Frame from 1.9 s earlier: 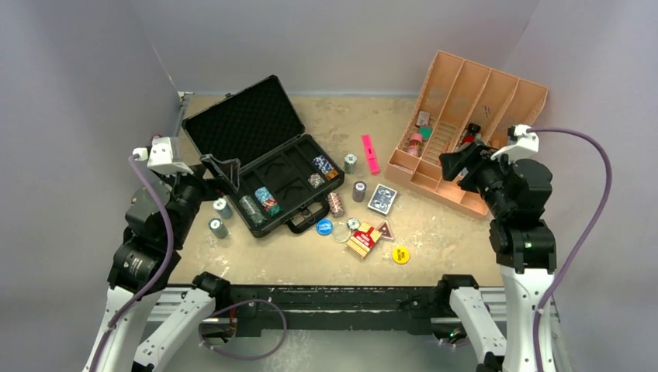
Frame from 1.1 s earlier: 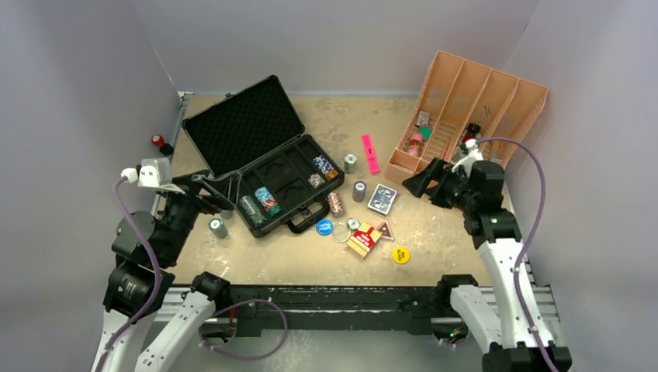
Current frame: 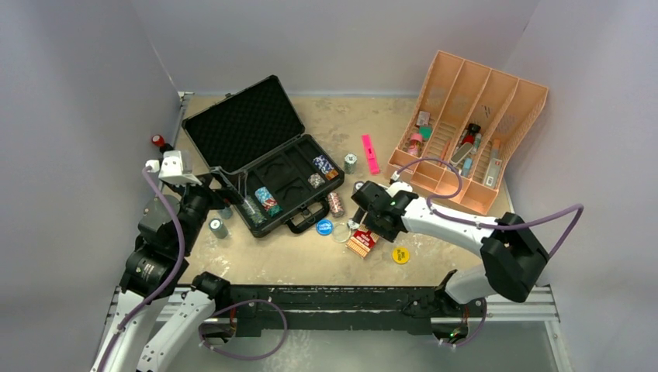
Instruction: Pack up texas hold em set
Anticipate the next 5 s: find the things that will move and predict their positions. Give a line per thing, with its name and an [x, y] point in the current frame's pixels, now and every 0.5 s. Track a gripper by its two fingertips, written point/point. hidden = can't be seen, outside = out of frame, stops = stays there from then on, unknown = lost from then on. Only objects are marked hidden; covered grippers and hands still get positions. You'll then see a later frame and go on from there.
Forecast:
red and yellow card box: [364, 239] [364, 239] [362, 237] [361, 234] [359, 232] [349, 206] [340, 188] [338, 180] [336, 174] [317, 156] [301, 159]
robot's left gripper: [212, 172]/[245, 169] [209, 173]/[242, 170] [209, 174]/[242, 170] [216, 174]/[249, 172] [234, 177]/[264, 177] [287, 195]/[304, 192] [329, 207]/[346, 210] [332, 187]/[341, 189] [336, 185]/[338, 185] [307, 161]/[311, 160] [268, 158]/[273, 156]
robot's right gripper: [361, 221]/[382, 233] [364, 216]/[387, 230] [358, 221]/[382, 236] [357, 228]/[379, 240] [356, 218]/[374, 229] [351, 187]/[364, 200] [340, 171]/[351, 185] [339, 166]/[348, 181] [340, 163]/[349, 180] [357, 138]/[375, 154] [364, 140]/[385, 153]

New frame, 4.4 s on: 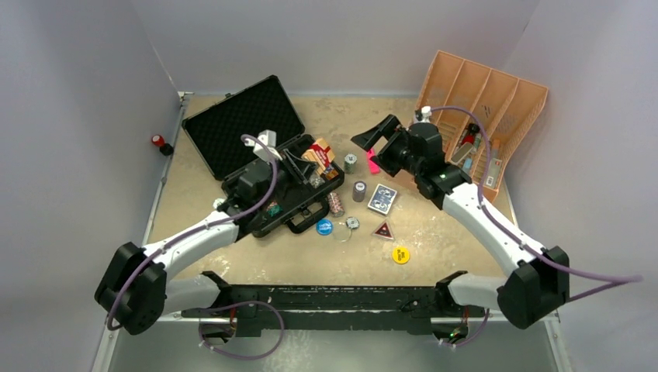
red and yellow card box: [319, 155] [303, 159] [288, 162] [273, 166] stops
robot's left gripper: [313, 164]/[317, 163] [268, 154]/[272, 152] [273, 166]/[277, 164] [260, 171]/[272, 164] [248, 172]/[262, 165] [257, 176]/[264, 172] [263, 172]/[268, 169] [251, 162]/[265, 156] [260, 156]/[269, 152] [266, 158]/[270, 156] [267, 159]/[271, 157]
robot's right gripper: [353, 139]/[371, 157] [364, 140]/[384, 153] [364, 145]/[385, 156] [364, 146]/[386, 157] [364, 146]/[386, 156] [365, 146]/[387, 157] stops

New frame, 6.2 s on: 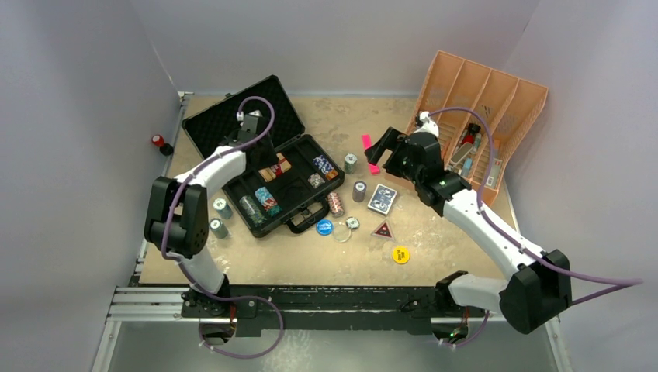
purple poker chip stack: [359, 191] [359, 191] [359, 191] hidden [359, 191] hidden [359, 191] [359, 191] [358, 190] [348, 189] [335, 192]
robot's left gripper: [270, 164]/[276, 162] [255, 136]/[272, 132] [250, 148]/[269, 146] [252, 147]/[270, 145] [252, 147]/[270, 146] [253, 148]/[271, 146] [252, 149]/[270, 147] [252, 149]/[270, 147] [253, 150]/[271, 148] [267, 154]/[284, 154] [306, 176]/[318, 183]
robot's right gripper: [367, 151]/[390, 161] [361, 168]/[386, 172] [346, 189]/[372, 190] [344, 201]/[369, 204] [352, 198]/[375, 201] [349, 198]/[371, 200] [356, 176]/[378, 179] [354, 181]/[377, 182] [354, 187]/[364, 187] [346, 185]/[356, 183] [332, 188]/[339, 184]

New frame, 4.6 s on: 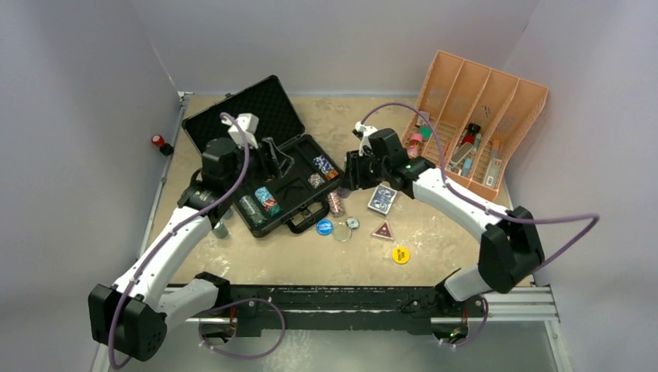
purple poker chip stack: [345, 189] [333, 192] [331, 194] [329, 196] [321, 188] hidden hidden hidden hidden hidden hidden
robot's left gripper: [276, 158]/[293, 159] [310, 178]/[320, 187] [325, 200]/[330, 212] [327, 204]/[330, 216] [325, 196]/[330, 204] [292, 172]/[304, 172] [295, 154]/[305, 148] [306, 145]/[315, 138] stops
robot's right gripper: [342, 185]/[352, 182] [332, 189]/[338, 183] [329, 202]/[331, 196] [327, 205]/[328, 199] [327, 195]/[332, 184] [355, 142]/[376, 141] [366, 149]/[388, 152] [367, 156]/[389, 159] stops

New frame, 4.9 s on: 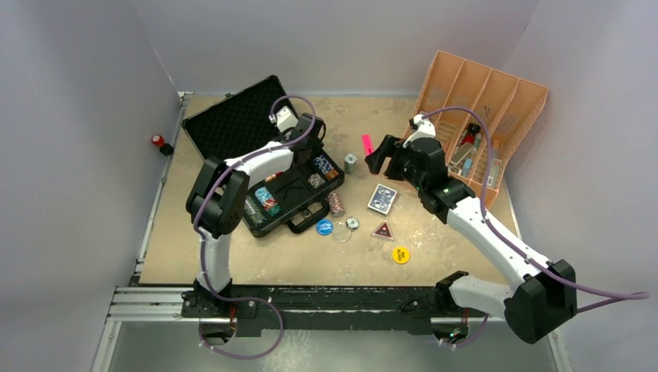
red and white poker chip stack: [335, 204] [335, 204] [335, 204] [335, 204] [335, 204] [337, 206] [338, 193] [328, 167] [325, 169] [308, 160] [306, 165]
robot's left gripper: [307, 150]/[315, 143] [302, 146]/[316, 136] [284, 127]/[301, 119] [251, 141]/[272, 138] [250, 142]/[271, 142] [253, 143]/[274, 143] [253, 143]/[273, 143] [230, 144]/[251, 140] stops
robot's right gripper: [367, 158]/[389, 162] [367, 158]/[388, 162] [361, 162]/[382, 164] [339, 176]/[360, 175] [333, 201]/[350, 201] [331, 202]/[344, 202] [335, 198]/[345, 197] [320, 157]/[331, 155] [316, 161]/[326, 158] [299, 158]/[308, 153] [298, 166]/[306, 160]

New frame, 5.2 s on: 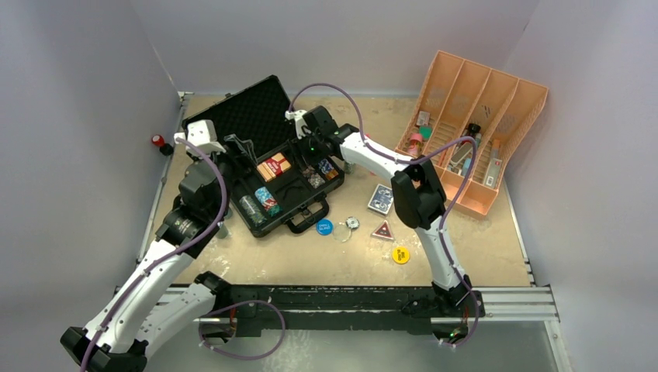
green poker chip stack: [351, 163] [351, 163] [351, 163] [351, 163] [351, 163] [347, 161] [339, 169] [333, 186] [333, 189] stops
robot's left gripper: [228, 146]/[249, 140] [227, 146]/[249, 140] [227, 146]/[249, 140] [229, 146]/[252, 141] [230, 146]/[253, 141] [237, 146]/[261, 143] [291, 156]/[310, 163] [324, 178]/[333, 189] [332, 193]/[336, 202] [333, 199]/[335, 208] [329, 195]/[334, 201]
robot's right gripper: [296, 167]/[308, 160] [297, 161]/[309, 154] [332, 140]/[352, 138] [344, 158]/[363, 158] [348, 160]/[361, 159] [348, 160]/[359, 159] [338, 160]/[347, 157] [337, 185]/[342, 180] [334, 195]/[336, 189] [334, 197]/[334, 190] [335, 179]/[345, 165]

